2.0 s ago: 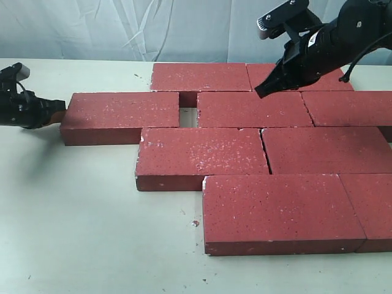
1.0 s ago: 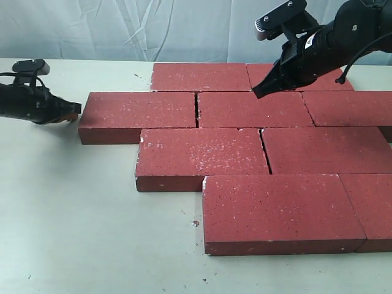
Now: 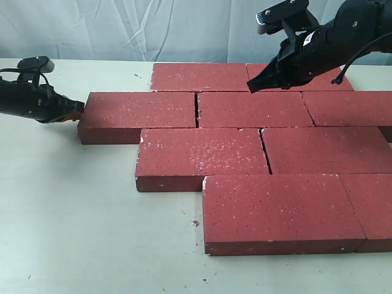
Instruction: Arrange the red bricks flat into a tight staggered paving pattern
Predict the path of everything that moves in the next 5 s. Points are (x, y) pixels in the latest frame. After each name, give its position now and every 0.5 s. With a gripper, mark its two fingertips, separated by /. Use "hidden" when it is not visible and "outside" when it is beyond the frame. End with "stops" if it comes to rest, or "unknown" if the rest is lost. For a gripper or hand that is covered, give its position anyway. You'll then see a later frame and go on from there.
robot's left gripper: (81, 115)/(81, 115) (86, 115)/(86, 115) (80, 115)/(80, 115) (78, 58)/(78, 58) (38, 59)/(38, 59) outside outside outside outside outside outside
robot's right gripper: (269, 80)/(269, 80) (269, 80)/(269, 80) (269, 79)/(269, 79) (267, 59)/(267, 59) (302, 73)/(302, 73) (388, 62)/(388, 62) outside outside outside outside outside

